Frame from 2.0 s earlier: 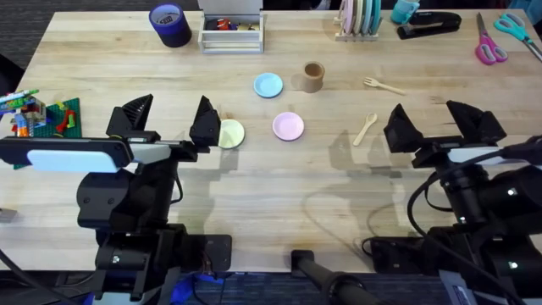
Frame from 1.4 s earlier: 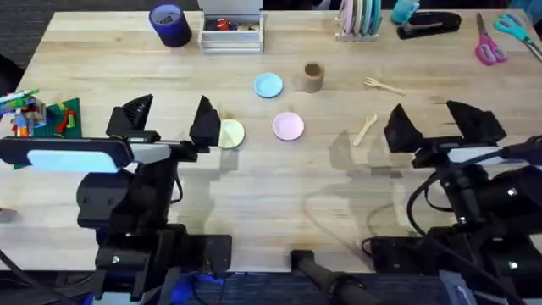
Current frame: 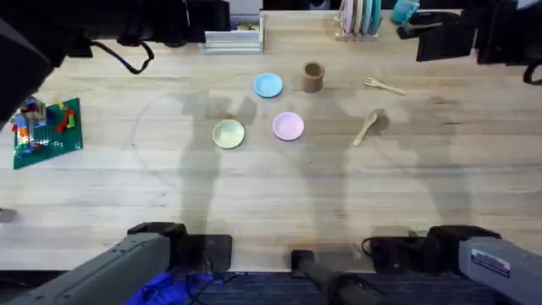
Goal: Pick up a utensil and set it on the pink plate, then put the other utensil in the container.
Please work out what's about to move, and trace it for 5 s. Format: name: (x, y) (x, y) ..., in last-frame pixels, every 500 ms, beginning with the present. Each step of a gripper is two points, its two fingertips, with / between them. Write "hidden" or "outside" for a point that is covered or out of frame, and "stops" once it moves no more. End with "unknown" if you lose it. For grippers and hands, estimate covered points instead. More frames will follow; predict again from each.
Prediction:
robot's right gripper: (426, 54)/(481, 53) (425, 49)/(480, 45) (404, 48)/(449, 37) (387, 53)/(421, 41) (374, 77)/(401, 64) (373, 83)/(397, 67) (369, 88)/(387, 66) (368, 94)/(383, 74) (373, 91)/(381, 80) (378, 85)/(378, 85) (378, 82)/(378, 82)

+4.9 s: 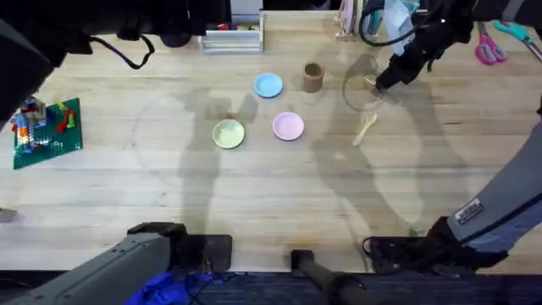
wooden fork: (382, 88) (385, 66) (365, 54) (345, 54) (323, 79) (301, 103) (295, 113) (290, 123) stops
robot's right gripper: (378, 84)/(378, 84) (385, 59)/(385, 59) (365, 44)/(365, 44) (336, 44)/(336, 44) (307, 65)/(308, 65) (297, 94)/(297, 94) (293, 113)/(293, 113) (288, 114)/(288, 114) (288, 115)/(288, 115) (287, 118)/(287, 117) (284, 121)/(291, 119)

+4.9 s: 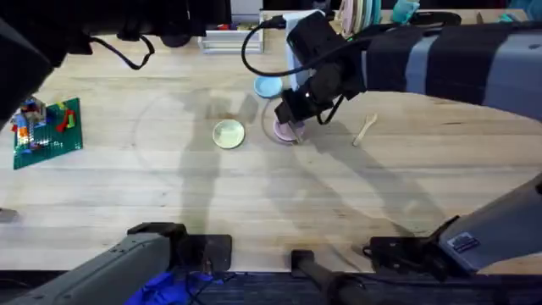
robot's left gripper: (172, 11)/(219, 11) (172, 11)/(219, 11) (172, 11)/(219, 11) (172, 11)/(219, 11) (172, 11)/(219, 11) (200, 18)/(242, 22) (237, 62)/(267, 80) (244, 65)/(270, 88) stops
robot's right gripper: (286, 119)/(289, 118) (281, 121)/(292, 118) (281, 120)/(293, 116) (271, 115)/(303, 105) (299, 95)/(335, 90) (335, 85)/(376, 81) (378, 98)/(424, 98) (379, 101)/(425, 100) (377, 96)/(422, 111) (367, 103)/(404, 124) (357, 105)/(391, 125)

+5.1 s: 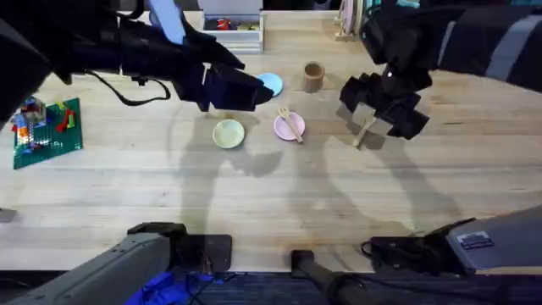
wooden spoon: (366, 129) (366, 129) (365, 129) (367, 116) (369, 103) (372, 70) (371, 30) (365, 13) (347, 13) (332, 18) (322, 23)
robot's left gripper: (244, 66)/(271, 88) (244, 65)/(271, 88) (244, 66)/(271, 88) (244, 66)/(271, 88) (244, 66)/(271, 88) (244, 66)/(271, 88) (244, 66)/(271, 88) (244, 66)/(271, 88) (244, 66)/(271, 88) (244, 66)/(270, 88) (233, 60)/(262, 84)
robot's right gripper: (356, 110)/(390, 130) (353, 117)/(379, 135) (364, 124)/(369, 128) (366, 126)/(368, 127) (367, 116)/(367, 117) (375, 60)/(376, 60) (374, 18)/(374, 18) outside outside (337, 8)/(337, 8) (323, 16)/(323, 16)

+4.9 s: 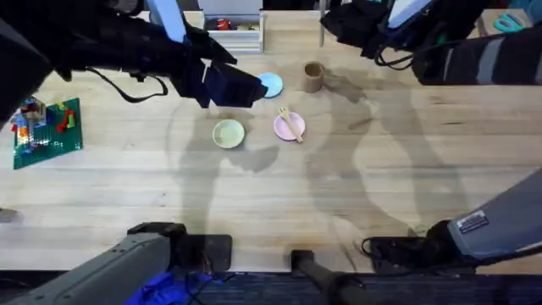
wooden spoon: (323, 22) (319, 28) (316, 34) (313, 43) (312, 53) (313, 58) (312, 62) (312, 64) (310, 67) stops
robot's left gripper: (237, 61)/(265, 85) (220, 59)/(251, 84) stops
robot's right gripper: (325, 16)/(325, 16) (321, 17)/(321, 17) (317, 31)/(317, 31) (317, 40)/(317, 40) (314, 51)/(314, 51) (315, 56)/(316, 56) (314, 60)/(314, 60) (314, 63)/(314, 63) (313, 64)/(315, 60) (313, 67)/(321, 40) (340, 35)/(350, 18)

